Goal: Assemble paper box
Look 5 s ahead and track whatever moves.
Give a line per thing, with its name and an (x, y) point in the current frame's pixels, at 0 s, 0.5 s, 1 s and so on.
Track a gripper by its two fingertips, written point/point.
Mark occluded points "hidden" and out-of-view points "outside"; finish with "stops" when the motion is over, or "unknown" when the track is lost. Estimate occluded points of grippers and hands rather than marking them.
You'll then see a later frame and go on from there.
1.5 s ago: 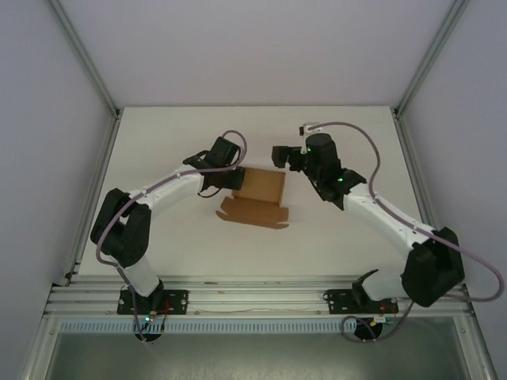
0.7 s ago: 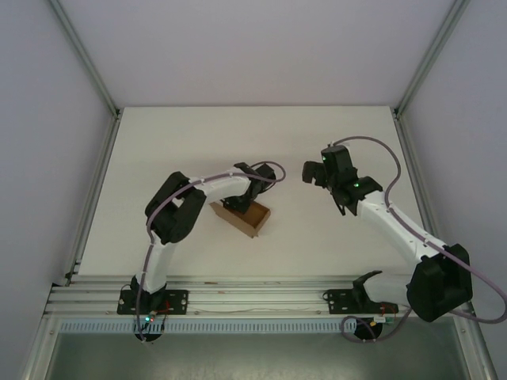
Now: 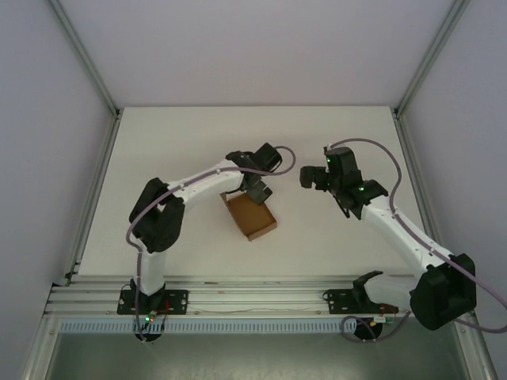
brown cardboard box: (249, 214) (249, 214) (249, 214) (240, 206) (255, 187) (261, 181) (262, 182) (263, 184) (264, 181) (264, 173) (265, 166)
left gripper: (253, 203)/(265, 196) (233, 194)/(239, 186) (213, 185)/(213, 176) (202, 179)/(199, 169) (203, 172)/(200, 162) (212, 174)/(211, 165) (222, 174)/(222, 166) (233, 170)/(234, 166) (239, 166)/(241, 163) (242, 162)/(243, 157) (245, 157)/(246, 152)
right gripper: (303, 184)/(303, 174) (281, 192)/(282, 183) (260, 199)/(260, 193) (257, 200)/(260, 198) (275, 201)/(280, 200) (272, 199)/(282, 199) (275, 192)/(282, 191) (284, 181)/(285, 177) (287, 172)/(285, 167) (282, 164)/(281, 159) (277, 160)/(278, 155)

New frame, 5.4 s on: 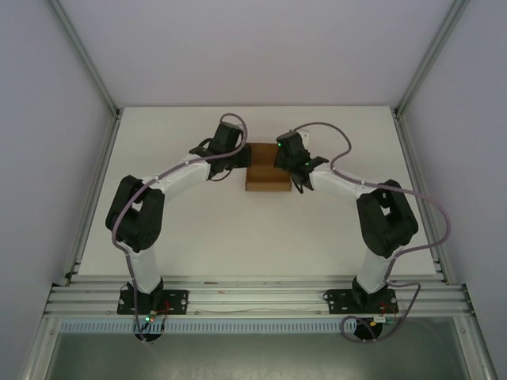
brown cardboard box: (269, 167) (269, 172) (265, 179) (260, 190) (260, 193) (263, 193) (265, 192) (263, 192) (261, 192) (262, 186) (263, 180)
left gripper: (249, 163)/(250, 158) (250, 175)/(252, 170) (257, 176)/(257, 167) (248, 175)/(246, 166) (244, 181)/(243, 171) (243, 190)/(244, 178) (242, 195)/(244, 183) (239, 194)/(243, 184) (236, 193)/(241, 184) (241, 194)/(241, 180) (246, 194)/(242, 175)
right gripper: (278, 166)/(279, 160) (281, 180)/(282, 173) (280, 188)/(281, 182) (277, 197)/(276, 190) (281, 199)/(278, 190) (287, 197)/(284, 187) (290, 196)/(286, 184) (286, 196)/(276, 184) (282, 195)/(266, 182) (282, 191)/(271, 175) (282, 187)/(276, 168)

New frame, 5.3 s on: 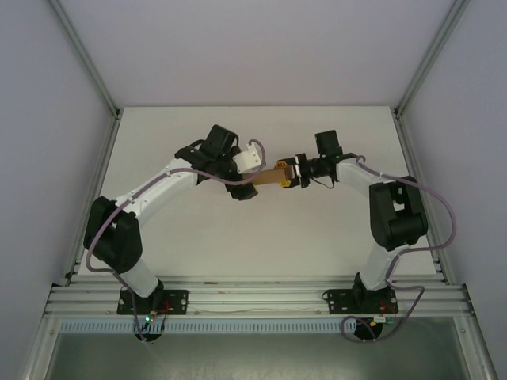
brown cardboard box: (263, 177) (264, 172) (264, 170) (264, 174) (262, 189) (263, 196) (263, 195) (263, 195) stops
left gripper: (249, 195)/(242, 173) (247, 194)/(244, 171) (246, 185)/(243, 167) (244, 186)/(243, 169) (244, 199)/(243, 182) (247, 203)/(246, 186) stops
right gripper: (282, 185)/(278, 164) (282, 183)/(279, 158) (288, 186)/(282, 154) (298, 183)/(293, 155) (309, 175)/(309, 166) (291, 189)/(287, 182) (290, 190)/(285, 183) (291, 185)/(286, 179) (286, 183)/(283, 176) (282, 181)/(282, 175) (286, 186)/(285, 178)

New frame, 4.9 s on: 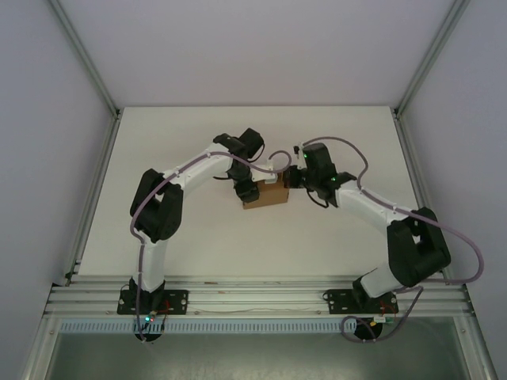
left gripper: (251, 199)/(248, 183) (251, 199)/(248, 183) (253, 201)/(250, 184) (250, 197)/(255, 186) (245, 192)/(251, 183) (239, 187)/(244, 179) (238, 186)/(242, 178) (240, 186)/(243, 179) (241, 187)/(243, 179) stops
right gripper: (285, 184)/(285, 177) (288, 192)/(286, 182) (288, 193)/(286, 183) (287, 193)/(285, 183) (286, 193)/(285, 183) (285, 193)/(285, 183) (285, 195)/(284, 184) (283, 197)/(283, 187) (282, 200)/(282, 189) (282, 195)/(282, 185) (282, 188)/(282, 179)

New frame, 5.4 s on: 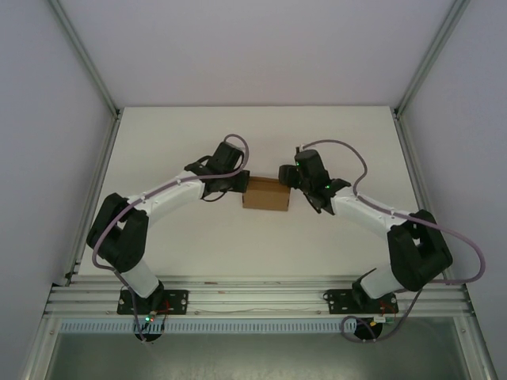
brown cardboard box: (266, 194) (270, 198) (270, 200) (270, 201) (274, 202) (275, 203) (274, 204) (274, 204) (273, 196) (273, 190) (272, 190)
left gripper: (246, 189)/(248, 181) (249, 195)/(251, 188) (256, 191)/(258, 185) (250, 195)/(250, 189) (253, 197)/(253, 192) (252, 188)/(252, 181) (251, 174)/(251, 165) (221, 164)/(219, 155) (214, 167)/(212, 158) (211, 171)/(210, 162) (205, 172)/(203, 162)
right gripper: (282, 183)/(282, 175) (285, 190)/(286, 183) (287, 194)/(287, 186) (287, 195)/(288, 187) (292, 200)/(293, 191) (289, 197)/(290, 188) (283, 191)/(283, 182) (277, 207)/(280, 193) (274, 202)/(278, 187) (274, 203)/(278, 181) (280, 211)/(286, 194)

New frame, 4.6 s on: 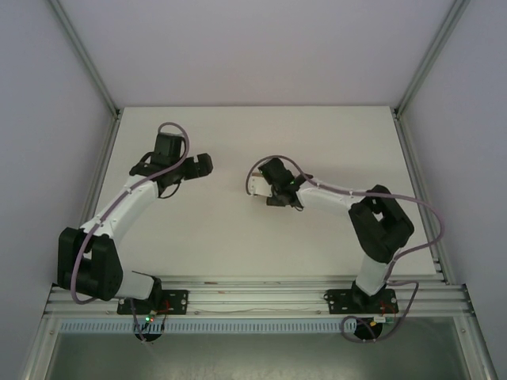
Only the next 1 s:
left gripper: (211, 172)/(209, 162) (203, 172)/(201, 162) (190, 181)/(186, 167)
right gripper: (274, 203)/(278, 180) (281, 213)/(287, 197) (309, 200)/(314, 185)

